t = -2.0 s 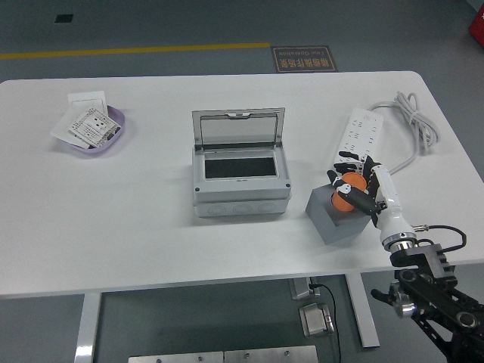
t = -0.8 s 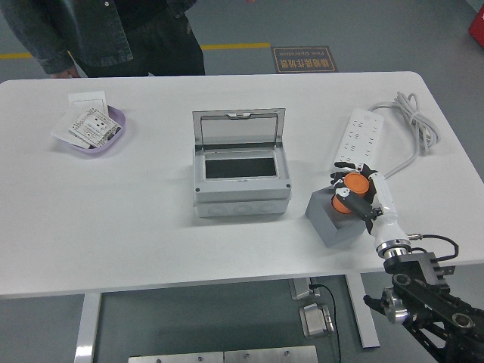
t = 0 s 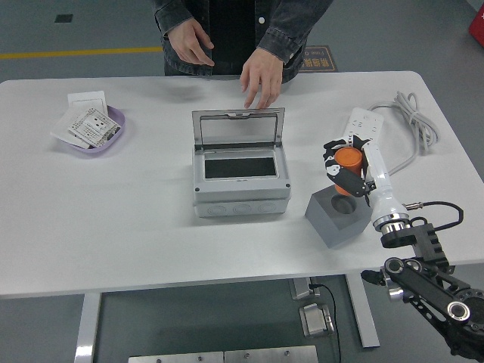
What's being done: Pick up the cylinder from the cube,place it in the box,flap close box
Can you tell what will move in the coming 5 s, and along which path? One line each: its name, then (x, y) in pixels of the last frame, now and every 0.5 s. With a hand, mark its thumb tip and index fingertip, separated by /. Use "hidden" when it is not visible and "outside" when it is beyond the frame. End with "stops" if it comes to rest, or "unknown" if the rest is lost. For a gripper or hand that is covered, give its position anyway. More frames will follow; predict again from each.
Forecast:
orange cylinder: (348, 171) (293, 161) (254, 146) (237, 150) (236, 149) (241, 160) (247, 167) (247, 167) (238, 166) (228, 175) (228, 175)
white and black robot hand: (327, 168)/(324, 146) (268, 164)/(264, 148) (236, 155)/(229, 139) (218, 163)/(211, 146) (217, 161)/(209, 145) (208, 167)/(208, 143) (203, 164)/(209, 134) (203, 129)/(213, 95) (210, 103)/(222, 73) (210, 99)/(229, 82) (215, 114)/(234, 102)
human hand on the left: (213, 47)/(213, 64) (225, 107)/(225, 127) (222, 110)/(225, 132) (222, 110)/(222, 132) (222, 109)/(222, 132) (222, 110)/(221, 134) (222, 113)/(218, 140) (222, 116)/(216, 141) (223, 128)/(216, 141) stops
human hand on the right: (243, 91)/(247, 107) (238, 112)/(249, 135) (238, 109)/(248, 131) (238, 107)/(247, 129) (238, 107)/(248, 129) (239, 107)/(249, 129) (239, 107)/(249, 129) (313, 120)/(323, 138) (258, 159)/(250, 180) (275, 122)/(283, 129) (242, 115)/(251, 138)

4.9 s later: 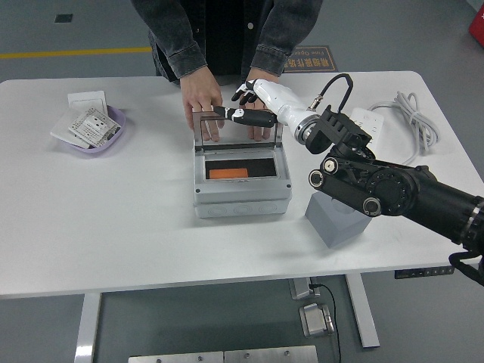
transparent box lid: (238, 127) (239, 133) (240, 147) (241, 162) stops
white and black robot hand: (214, 110)/(233, 99) (219, 131)/(236, 117) (220, 156)/(236, 138) (226, 161)/(241, 144) (265, 129)/(280, 116) (372, 95)/(364, 91) (407, 114)/(402, 96) (405, 116)/(404, 96) (404, 116)/(405, 97) (401, 106)/(408, 93) (405, 103)/(412, 90)
human hand on the left: (222, 127)/(217, 141) (222, 123)/(217, 141) (218, 118)/(213, 130) (206, 74)/(191, 83) (38, 58)/(25, 61) outside outside outside outside outside outside

